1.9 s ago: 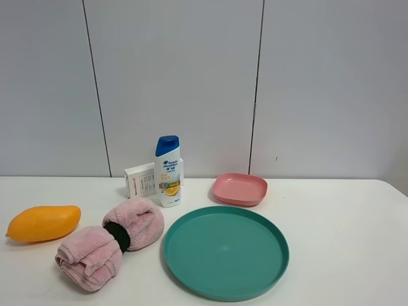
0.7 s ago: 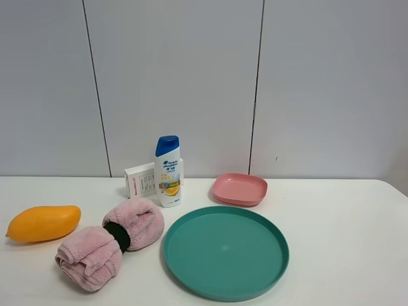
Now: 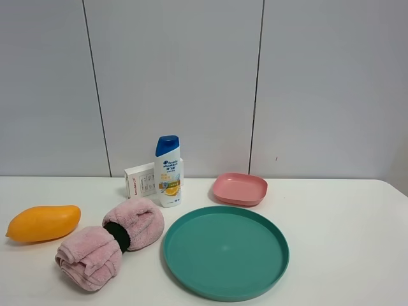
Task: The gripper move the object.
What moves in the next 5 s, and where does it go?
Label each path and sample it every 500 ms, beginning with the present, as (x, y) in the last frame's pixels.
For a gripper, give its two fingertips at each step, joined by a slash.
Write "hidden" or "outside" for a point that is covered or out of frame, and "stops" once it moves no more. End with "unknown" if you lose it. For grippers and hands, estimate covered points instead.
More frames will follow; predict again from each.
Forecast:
black robot gripper: outside outside (34, 156)/(32, 154) (57, 195)/(55, 192) (54, 209)/(52, 203) (65, 216)/(61, 202) (67, 228)/(63, 211) (74, 231)/(71, 212) (71, 240)/(69, 219) (62, 240)/(60, 219) (59, 231)/(57, 211)

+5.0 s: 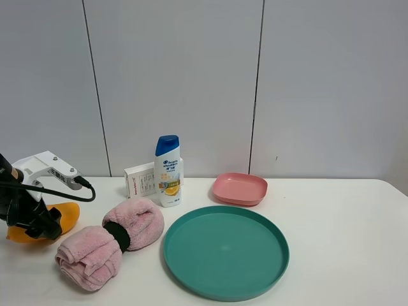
orange mango: (43, 223) (57, 155) (123, 125) (171, 181) (195, 186) (217, 209) (231, 225) (239, 236) stops
black robot gripper: (59, 237)/(57, 217) (78, 165)/(72, 151) (146, 135)/(134, 124) (190, 198)/(181, 177) (212, 204)/(205, 183) (233, 229)/(229, 206) (238, 230)/(234, 207) (203, 207)/(199, 188) (98, 144)/(93, 132) (6, 88)/(0, 84) outside

